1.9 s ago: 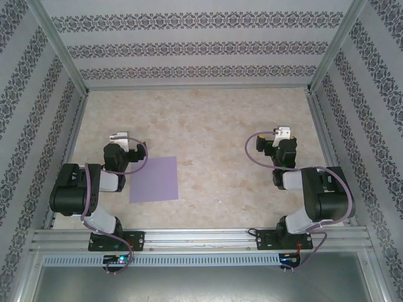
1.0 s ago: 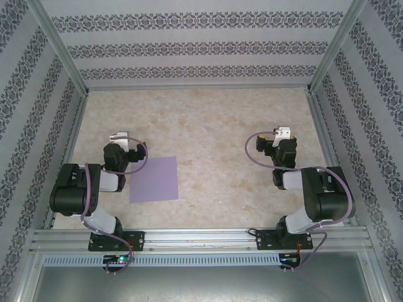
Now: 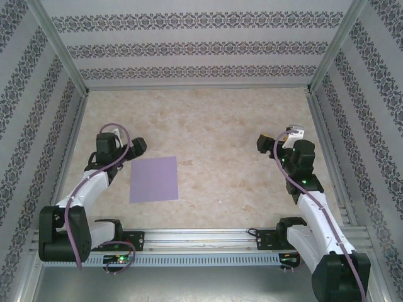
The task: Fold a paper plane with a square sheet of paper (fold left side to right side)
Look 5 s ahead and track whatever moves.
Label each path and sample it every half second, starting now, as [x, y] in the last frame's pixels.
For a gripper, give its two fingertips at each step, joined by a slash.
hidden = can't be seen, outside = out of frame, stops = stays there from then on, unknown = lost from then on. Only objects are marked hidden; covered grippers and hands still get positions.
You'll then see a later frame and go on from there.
purple square paper sheet: [154, 179] [154, 179] [178, 171] [198, 163] [199, 163] [200, 162] [200, 162] [202, 159] [203, 155] [205, 152] [212, 143]
robot's left gripper: [125, 150]/[142, 142] [155, 182]/[163, 177] [179, 174]/[185, 171] [199, 165]/[205, 161] [190, 162]/[196, 159] [184, 170]/[187, 169] [185, 170]/[188, 168] [186, 169]/[189, 168] [186, 168]/[191, 166] [173, 162]/[182, 159] [160, 150]/[169, 146]
robot's right gripper: [263, 135]/[283, 139] [253, 141]/[269, 146] [253, 143]/[269, 149] [245, 149]/[263, 154] [217, 148]/[237, 148] [203, 147]/[223, 144] [202, 150]/[221, 147] [195, 158]/[211, 154] [197, 159]/[206, 157] [201, 157]/[207, 156] [207, 145]/[211, 145]

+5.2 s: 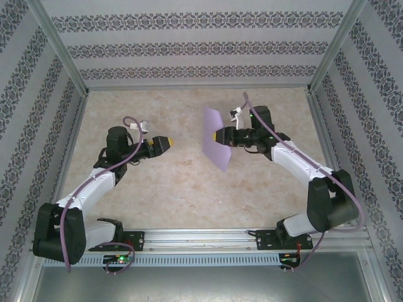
purple square paper sheet: [216, 138] [212, 136] [195, 136] [193, 138] [194, 140] [196, 153] [192, 167] [192, 167] [193, 166] [196, 166] [199, 166]
robot's left gripper: [163, 144]/[172, 142] [171, 134]/[175, 139] [180, 134]/[180, 142] [181, 139]/[181, 141] [181, 141]/[181, 141] [183, 155]/[183, 155] [179, 168]/[179, 168] [179, 168]/[180, 167] [180, 165]/[185, 163] [182, 163]/[189, 160] [191, 165]/[198, 162]
robot's right gripper: [212, 138]/[215, 138] [210, 138]/[210, 137] [200, 138]/[200, 137] [199, 140]/[199, 139] [201, 141]/[201, 139] [222, 134]/[231, 135] [218, 152]/[220, 153] [211, 163]/[211, 163] stops

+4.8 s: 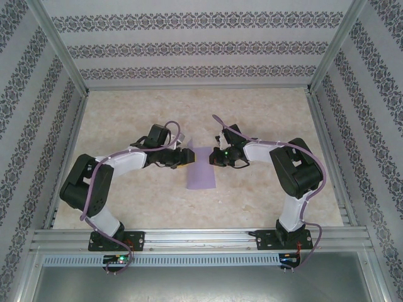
robot's right gripper: [210, 163]/[210, 163] [209, 163]/[209, 163] [209, 162]/[209, 162] [211, 159]/[214, 161] [200, 157]/[206, 160] [200, 160]/[201, 160] [204, 161]/[204, 161] [207, 162]/[207, 162] [207, 163]/[207, 163] [210, 158]/[214, 159] [226, 157]/[231, 159]

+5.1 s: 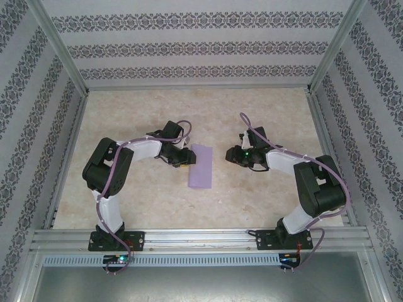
robot's right gripper: [227, 158]/[232, 160] [226, 158]/[232, 160] [226, 158]/[231, 160] [224, 160]/[229, 162] [223, 162]/[228, 164] [222, 163]/[227, 164] [220, 162]/[225, 164] [220, 162]/[225, 164] [219, 162]/[224, 164] [209, 165]/[209, 165] [208, 166]/[208, 166]

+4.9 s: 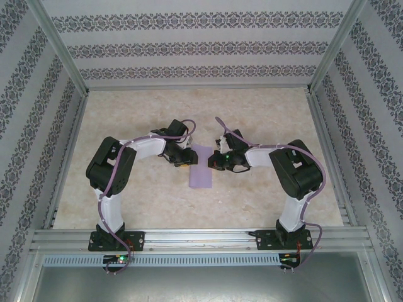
robot's left gripper: [188, 166]/[195, 165] [183, 162]/[193, 161] [195, 159]/[197, 159] [195, 166]/[197, 166] [193, 167]/[194, 167] [184, 167]/[184, 167] [193, 165]/[193, 165] stops
robot's right gripper: [208, 166]/[208, 166] [207, 166]/[207, 166] [207, 166]/[207, 166] [207, 166]/[207, 166] [207, 166]/[207, 166] [207, 166]/[207, 166] [207, 166]/[207, 166] [206, 166]/[206, 166] [206, 166]/[206, 166] [205, 163]/[205, 163] [197, 160]/[197, 160]

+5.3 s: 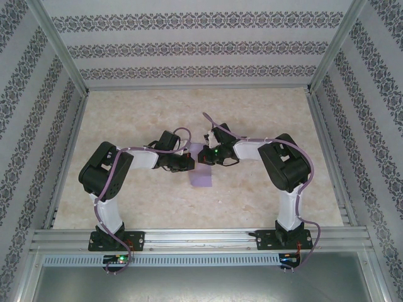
robot's left gripper: [195, 168]/[195, 168] [193, 170]/[193, 170] [190, 176]/[190, 176] [195, 170]/[195, 170] [195, 176]/[195, 176] [191, 183]/[191, 183] [189, 187]/[189, 187] [187, 190]/[187, 190] [193, 175]/[193, 175] stops

